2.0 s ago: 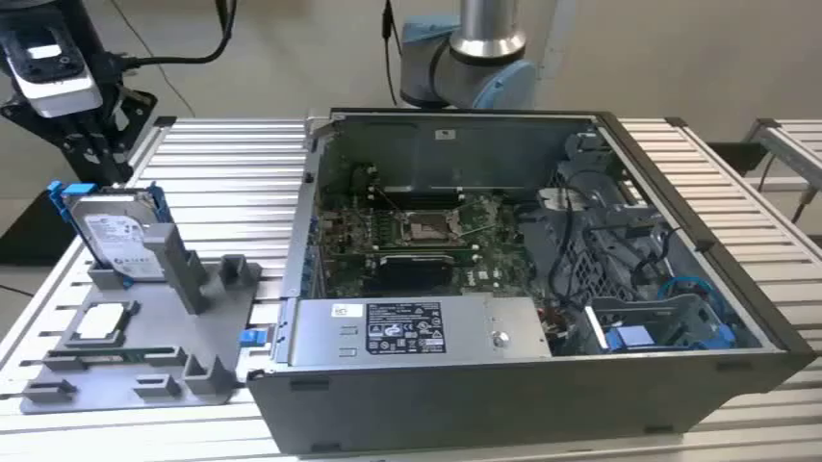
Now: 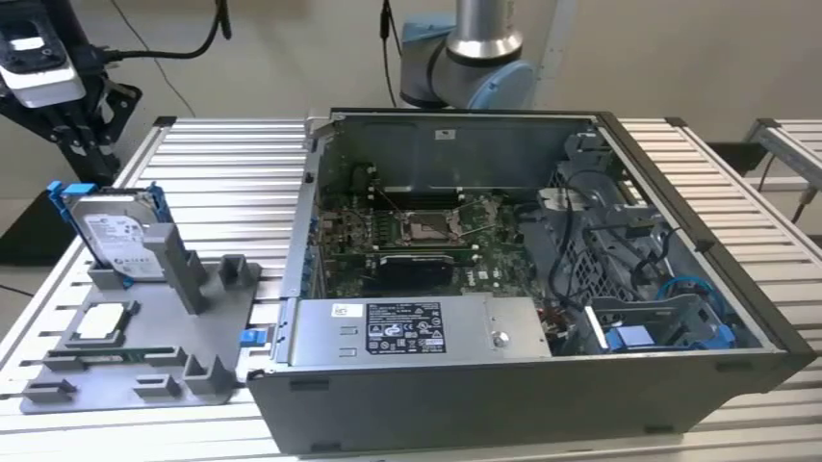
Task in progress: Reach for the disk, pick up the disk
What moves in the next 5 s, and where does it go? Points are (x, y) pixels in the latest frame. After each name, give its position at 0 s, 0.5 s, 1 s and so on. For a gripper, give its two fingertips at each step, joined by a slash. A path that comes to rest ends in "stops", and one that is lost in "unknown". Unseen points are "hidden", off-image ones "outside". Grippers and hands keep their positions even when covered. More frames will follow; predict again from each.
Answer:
gripper: (108, 169)/(108, 169) (86, 170)/(86, 170) (67, 172)/(67, 172) stops

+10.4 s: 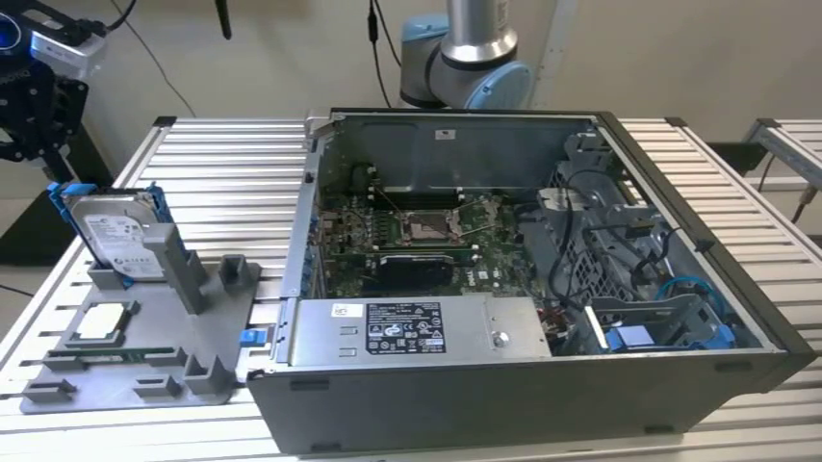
gripper: (61, 179)/(61, 179) (62, 179)/(62, 179) (63, 180)/(63, 180) (64, 181)/(64, 181) (64, 182)/(64, 182) (65, 183)/(65, 183) (67, 183)/(67, 183) (87, 150)/(31, 198) (89, 151)/(34, 199) (92, 154)/(39, 202) (95, 159)/(46, 207)

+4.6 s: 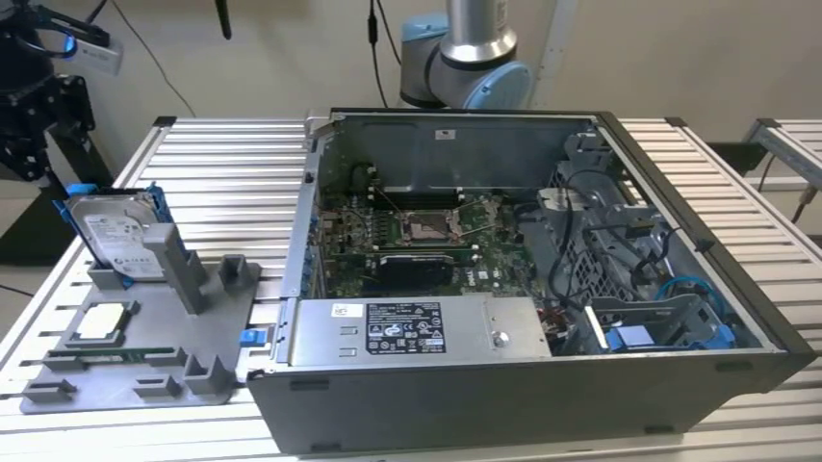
gripper: (92, 155)/(40, 202) (96, 160)/(47, 208) (99, 166)/(54, 214) (103, 171)/(59, 220) (103, 172)/(60, 221) (104, 174)/(62, 223) (108, 180)/(66, 229) (111, 186)/(70, 235) (114, 191)/(75, 240) (117, 196)/(79, 245) (119, 197)/(80, 246)

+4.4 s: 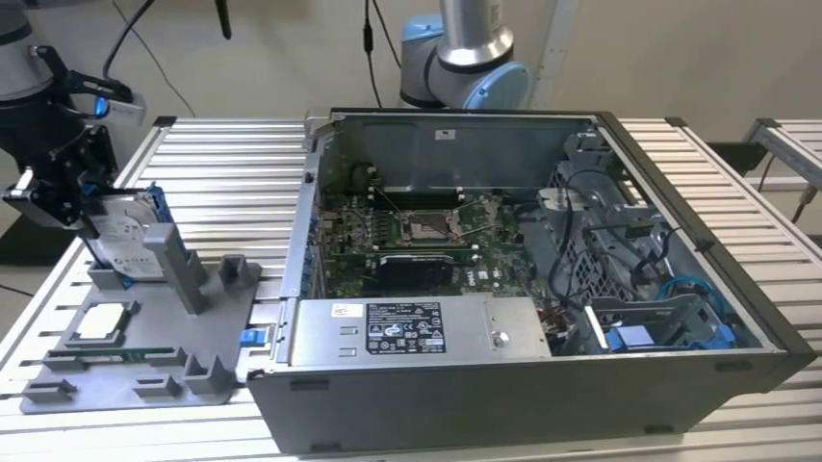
gripper: (117, 196)/(78, 245) (118, 197)/(80, 246) (119, 197)/(81, 246) (110, 218)/(98, 234) (106, 228)/(106, 228) stops

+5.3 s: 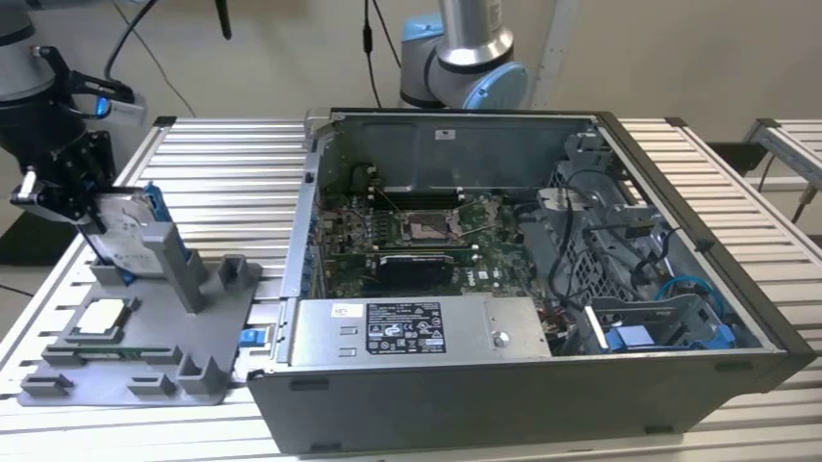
hard disk in blue caddy: (122, 231) (120, 226) (118, 222) (116, 217) (114, 212) (111, 205) (108, 198) (105, 191) (101, 183) (98, 175) (94, 166)
gripper: (104, 225)/(104, 225) (101, 221)/(101, 221) (98, 216)/(98, 216) (94, 210)/(94, 210) (90, 204)/(90, 204) (85, 197)/(85, 197) (80, 190)/(80, 190) (75, 181)/(75, 181) (69, 173)/(69, 173) (63, 163)/(63, 163) (57, 154)/(57, 154)

